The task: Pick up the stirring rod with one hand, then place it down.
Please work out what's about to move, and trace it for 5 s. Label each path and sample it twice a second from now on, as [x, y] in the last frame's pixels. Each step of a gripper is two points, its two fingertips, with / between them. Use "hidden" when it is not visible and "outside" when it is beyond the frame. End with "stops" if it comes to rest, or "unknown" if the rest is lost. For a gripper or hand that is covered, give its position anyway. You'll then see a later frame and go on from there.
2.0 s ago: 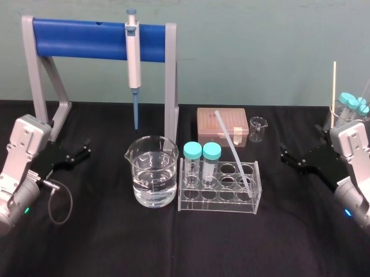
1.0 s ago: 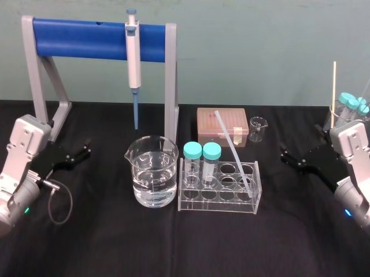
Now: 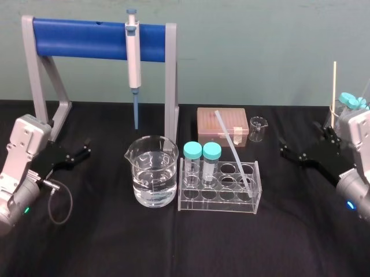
translucent white stirring rod: [234, 154] [234, 154] [234, 154] [234, 154] [234, 154] [234, 154] [234, 154] [236, 153] [237, 152] [237, 146] [242, 128]
robot's right gripper: [279, 139]/[310, 124] [254, 119]/[282, 104] [225, 128]/[250, 110] [210, 134]/[234, 115] [208, 134]/[232, 116] [207, 136]/[231, 117] [209, 133]/[228, 119] [216, 128]/[223, 122] [220, 127]/[222, 125] [221, 120]/[223, 118] [229, 113]/[231, 112]

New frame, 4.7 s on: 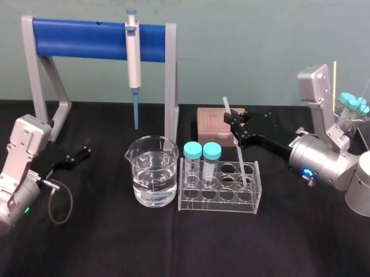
translucent white stirring rod: [237, 141] [246, 119] [254, 97] [263, 74] [272, 70] [271, 72] [268, 74] [267, 75] [266, 75] [265, 76] [264, 78]
robot's right gripper: [223, 115]/[225, 114] [233, 112]/[236, 110] [238, 98]/[240, 96] [259, 45]/[261, 43] [269, 40]/[272, 38] [268, 41]/[271, 40] [264, 43]/[267, 42] [263, 44]/[266, 43] [262, 44]/[265, 42] [261, 45]/[263, 44] [260, 49]/[263, 47]

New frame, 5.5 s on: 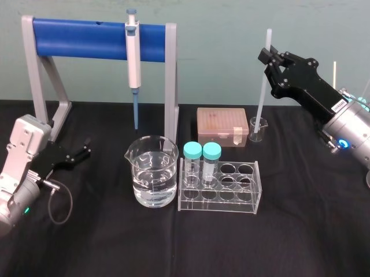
translucent white stirring rod: [264, 81] [255, 106] [250, 123] [246, 131] [244, 139] [244, 145] [243, 151] [245, 152] [245, 152] [240, 151] [238, 151]
robot's right gripper: [260, 50]/[263, 49] [248, 81]/[250, 79] [245, 96]/[247, 95] [240, 103]/[242, 102] [237, 112]/[240, 111] [235, 119]/[238, 118] [235, 124]/[238, 123] [235, 125]/[237, 124] [234, 125]/[237, 124] [227, 127]/[241, 118] [222, 130]/[247, 115]

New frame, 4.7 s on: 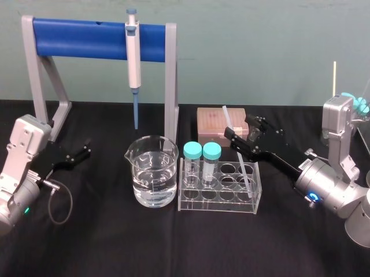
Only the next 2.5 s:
robot's right gripper: [224, 128]/[243, 117] [238, 116]/[265, 103] [275, 119]/[307, 114] stops

